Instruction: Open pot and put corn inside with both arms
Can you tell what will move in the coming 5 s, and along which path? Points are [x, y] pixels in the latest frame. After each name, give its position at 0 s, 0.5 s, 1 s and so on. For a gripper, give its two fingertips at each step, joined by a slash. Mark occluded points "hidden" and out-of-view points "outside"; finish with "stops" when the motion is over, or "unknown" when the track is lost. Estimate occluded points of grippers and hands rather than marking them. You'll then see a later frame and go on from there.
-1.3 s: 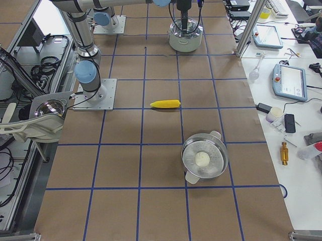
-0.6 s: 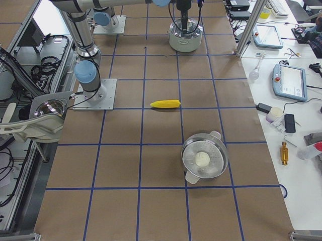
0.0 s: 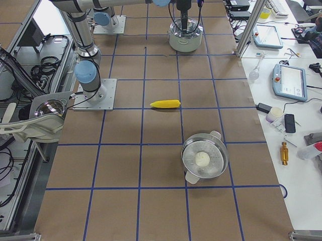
glass pot lid: [186, 27] [186, 27] [186, 27] [186, 27] [186, 27] [186, 27] [186, 27] [186, 27] [186, 27] [186, 24] [188, 19]
right gripper: [184, 31]/[184, 28] [184, 31]/[184, 28] [184, 31]/[184, 28] [184, 31]/[184, 28] [184, 31]/[184, 28] [184, 31]/[184, 28] [184, 32]/[184, 29] [185, 33]/[185, 29] [185, 34]/[185, 30] [187, 46]/[188, 43] [191, 66]/[192, 63]
left gripper: outside outside outside outside outside outside outside outside [186, 25]/[186, 22] [186, 22]/[186, 19] [187, 17]/[187, 14]

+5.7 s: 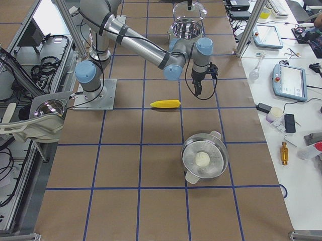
yellow corn cob: [166, 104] [166, 104] [166, 104] [166, 104] [165, 103] [169, 92] [178, 70] [187, 49] [187, 39] [187, 30] [186, 27]
glass pot lid: [190, 11] [187, 8] [184, 5] [180, 10] [178, 15] stops
right gripper: [197, 96]/[199, 92] [187, 102]/[190, 98] [178, 107]/[180, 103] [172, 108]/[174, 103] [169, 107]/[171, 102] [173, 95]/[175, 90] [181, 73]/[182, 69] [189, 51]/[190, 47] [189, 42]/[190, 38] [188, 33]/[189, 29] [188, 30]/[189, 26]
left gripper: [189, 10]/[189, 7] [186, 6]/[186, 4] [183, 3]/[183, 1] [180, 8]/[180, 6] [178, 13]/[178, 10] outside outside outside outside outside outside

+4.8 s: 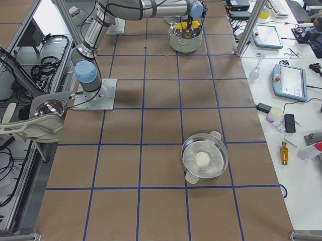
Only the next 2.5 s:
yellow corn cob: [187, 25] [184, 29] [183, 32] stops
right gripper: [188, 29]/[189, 25] [187, 32]/[188, 28] [187, 33]/[188, 29] [191, 28]/[192, 25] [190, 32]/[190, 28] [185, 41]/[185, 37]

